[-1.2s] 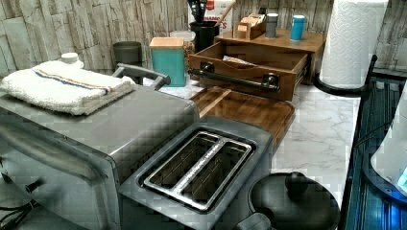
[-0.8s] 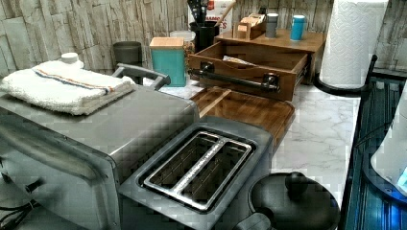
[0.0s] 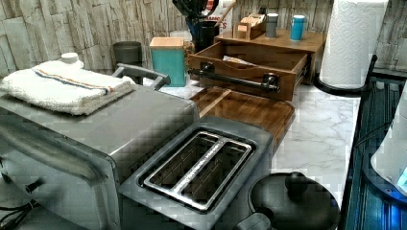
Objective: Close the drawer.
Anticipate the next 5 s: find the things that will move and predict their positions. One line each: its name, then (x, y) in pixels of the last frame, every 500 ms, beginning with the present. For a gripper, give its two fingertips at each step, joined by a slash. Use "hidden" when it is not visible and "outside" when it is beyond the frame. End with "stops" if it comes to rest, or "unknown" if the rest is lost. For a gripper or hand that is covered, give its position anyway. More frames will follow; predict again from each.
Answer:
wooden drawer with black handle: (250, 69) (250, 69) (250, 69) (250, 69) (250, 69) (250, 69) (252, 67) (256, 64) (262, 59) (268, 54) (268, 54)
black robot gripper: (195, 44)/(198, 43) (199, 59)/(202, 57) (206, 72)/(208, 70) (212, 85)/(215, 83) (216, 88)/(218, 86) (218, 89)/(221, 87) (223, 87)/(225, 85) (228, 83)/(231, 81) (237, 76)/(239, 74) (245, 68)/(248, 66) (245, 68)/(248, 66)

